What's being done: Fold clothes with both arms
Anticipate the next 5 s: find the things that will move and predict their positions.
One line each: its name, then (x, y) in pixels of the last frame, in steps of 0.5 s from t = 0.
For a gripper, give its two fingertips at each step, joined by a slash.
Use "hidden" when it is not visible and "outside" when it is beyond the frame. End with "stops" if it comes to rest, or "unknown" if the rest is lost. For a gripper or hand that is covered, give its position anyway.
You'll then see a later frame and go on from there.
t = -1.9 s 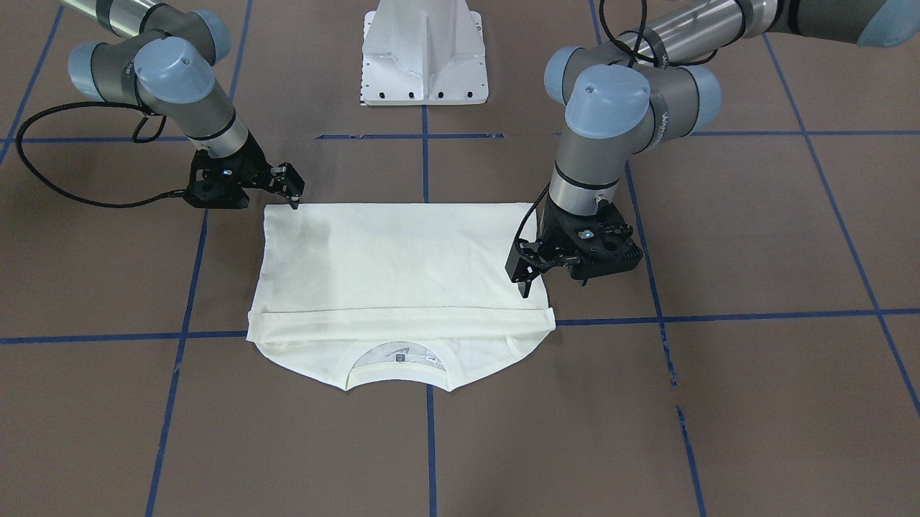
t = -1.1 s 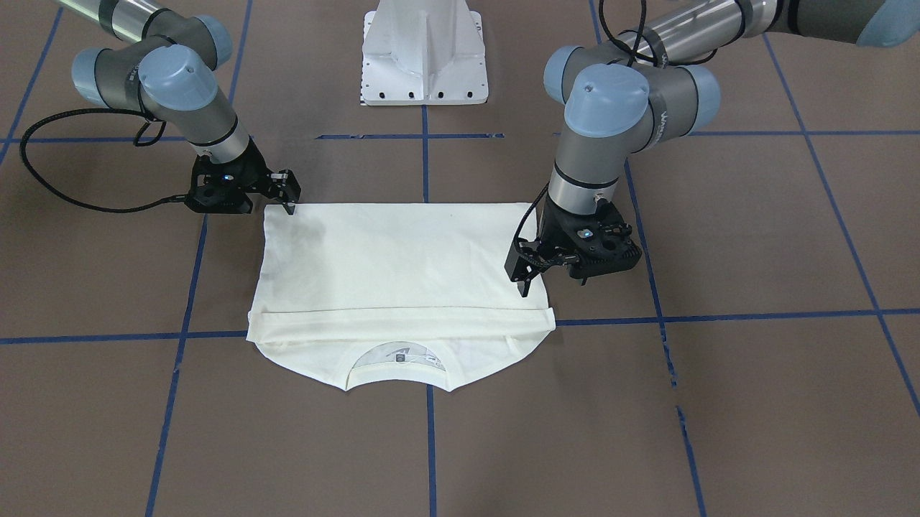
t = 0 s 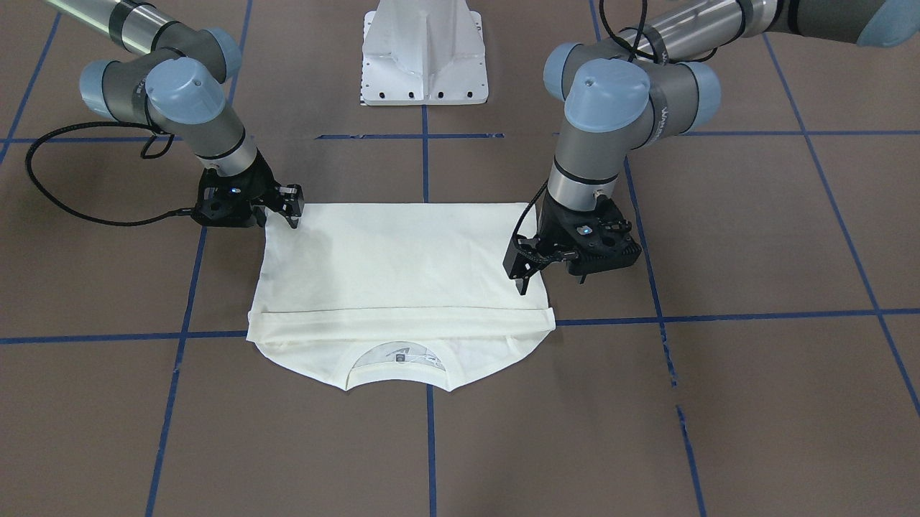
white T-shirt: (401, 287) (401, 287) (401, 287) (401, 287) (376, 260) (345, 222) (328, 194) stops
robot's left gripper: (576, 283)/(522, 292) (576, 281)/(523, 291) (579, 281)/(525, 291) (578, 281)/(525, 290) (577, 279)/(524, 288) (571, 273)/(517, 282) (544, 243)/(493, 251) (500, 179)/(459, 189) (481, 160)/(450, 170) (479, 167)/(456, 174) (473, 176)/(469, 177)
robot's right gripper: (295, 225)/(265, 224) (284, 220)/(254, 218) (289, 218)/(260, 216) (285, 216)/(271, 215) (271, 187)/(271, 187) (262, 101)/(261, 101) (268, 67)/(251, 69) (271, 94)/(224, 100) (269, 115)/(221, 122) stops

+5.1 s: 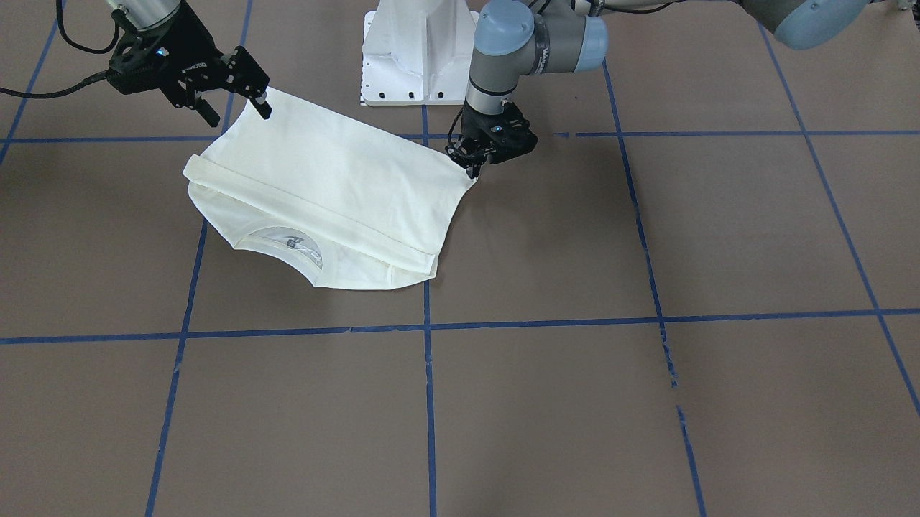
white T-shirt: (328, 194) (358, 221) (389, 247) (412, 270) (417, 280) (421, 290) stops
robot's left gripper: (473, 177)/(472, 178) (496, 208)/(495, 208) (521, 294)/(520, 294) (520, 372)/(519, 373) (515, 400)/(514, 401) (527, 398)/(503, 406) (568, 337)/(514, 347) (596, 271)/(539, 277) (600, 248)/(544, 252) (591, 243)/(536, 247) (589, 244)/(535, 247)
robot's right gripper: (268, 118)/(220, 125) (266, 119)/(218, 126) (266, 118)/(218, 125) (265, 120)/(217, 127) (266, 125)/(218, 131) (271, 133)/(223, 137) (310, 158)/(261, 161) (372, 177)/(322, 178) (398, 178)/(351, 177) stops

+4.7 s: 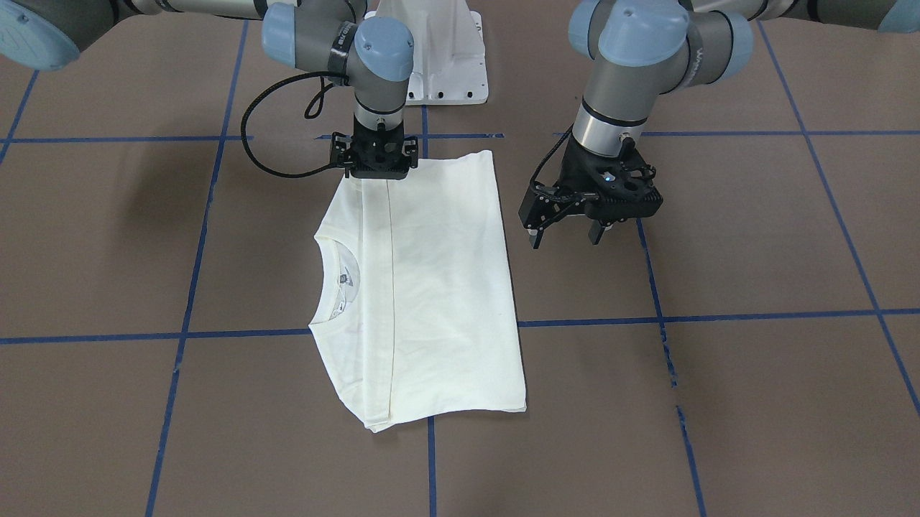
robot's left gripper: (590, 243)/(535, 246) (588, 243)/(534, 246) (586, 242)/(532, 245) (585, 242)/(531, 245) (582, 242)/(528, 244) (575, 239)/(521, 241) (568, 234)/(515, 236) stops
robot's right gripper: (395, 176)/(349, 175) (391, 178)/(345, 176) (386, 179)/(341, 176) (380, 177)/(334, 174) (372, 181)/(326, 177) (351, 186)/(304, 182) (342, 182)/(293, 182) (392, 195)/(343, 200) (392, 207)/(345, 210) (383, 208)/(336, 210) (374, 213)/(326, 213)

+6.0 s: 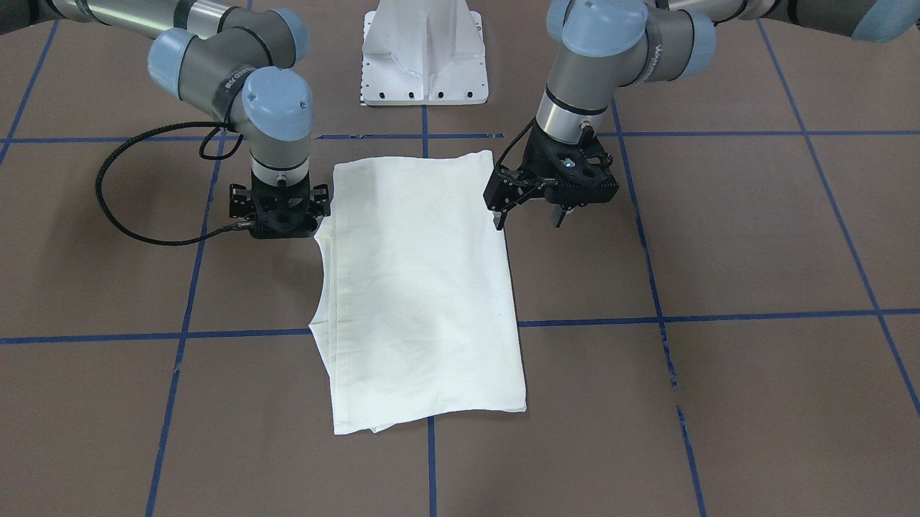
robot's left gripper: (552, 226)/(499, 228) (514, 199)/(468, 202) (491, 162)/(454, 174) (498, 158)/(465, 173) (495, 154)/(465, 167) (498, 155)/(473, 167) (491, 158)/(477, 164) (486, 160)/(483, 162) (483, 150)/(482, 151) (479, 145)/(477, 145) (476, 144)/(475, 145)
robot's right gripper: (308, 223)/(255, 225) (335, 192)/(278, 198) (346, 170)/(289, 177) (352, 168)/(295, 175) (351, 168)/(295, 176) (351, 168)/(294, 176) (348, 170)/(291, 177) (344, 171)/(288, 178) (352, 165)/(297, 167) (378, 156)/(331, 148) (377, 169)/(336, 156)

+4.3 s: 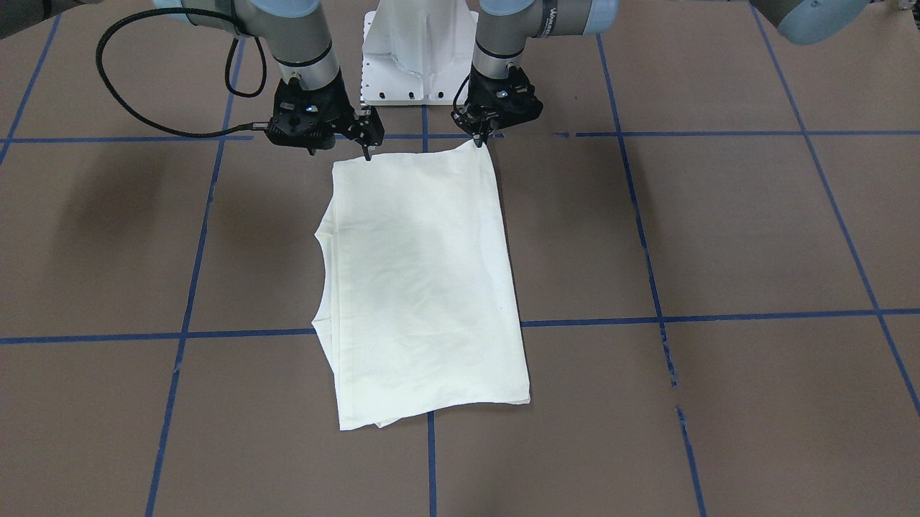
white T-shirt: (421, 287) (421, 287) (421, 287) (421, 287) (421, 287) (421, 287) (423, 277) (426, 256) (428, 235) (430, 226) (433, 243)
robot's left gripper: (480, 146)/(479, 146) (477, 144)/(476, 145) (475, 144)/(474, 145) (474, 144)/(472, 144) (474, 144)/(472, 144) (474, 144)/(472, 145) (474, 145)/(472, 145) (473, 136)/(472, 137) (468, 88)/(466, 89) (471, 81)/(469, 81) (503, 162)/(501, 162)
robot's right gripper: (367, 158)/(315, 153) (379, 162)/(337, 151) (375, 173)/(335, 159) (373, 178)/(333, 163) (373, 178)/(334, 164) (366, 178)/(341, 170) (357, 177)/(356, 176) (359, 170)/(357, 169) (356, 133)/(355, 133) (364, 133)/(362, 133) (374, 220)/(371, 219)

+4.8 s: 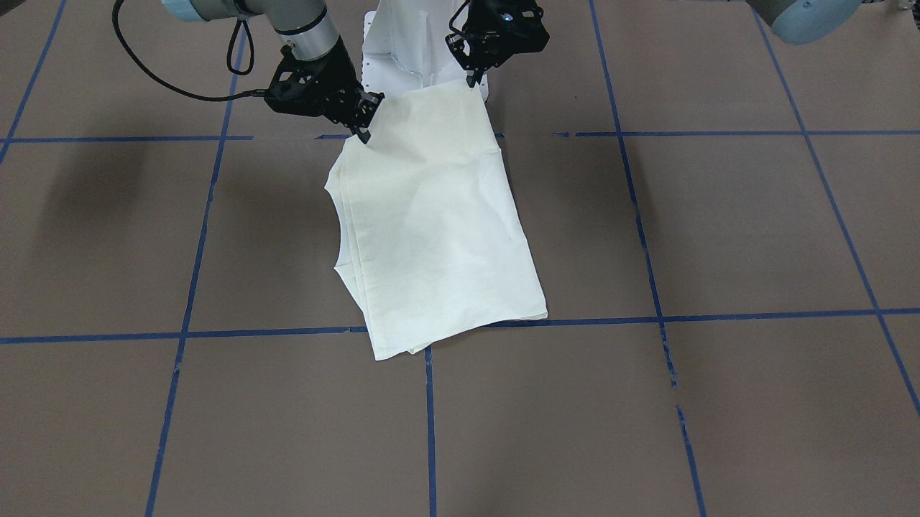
white T-shirt: (430, 228) (437, 266) (444, 302) (443, 309) (440, 312) stops
robot's left gripper: (491, 122)/(489, 122) (505, 221)/(503, 221) (513, 284)/(512, 285) (531, 304)/(529, 305) (561, 313)/(535, 323) (565, 293)/(516, 301) (612, 247)/(562, 244) (818, 250)/(756, 241) outside outside outside
robot's right gripper: (368, 177)/(366, 177) (384, 288)/(382, 288) (389, 324)/(387, 323) (384, 348)/(382, 347) (387, 377)/(356, 359) (366, 378)/(318, 353) (223, 362)/(162, 353) (26, 328)/outside outside outside outside

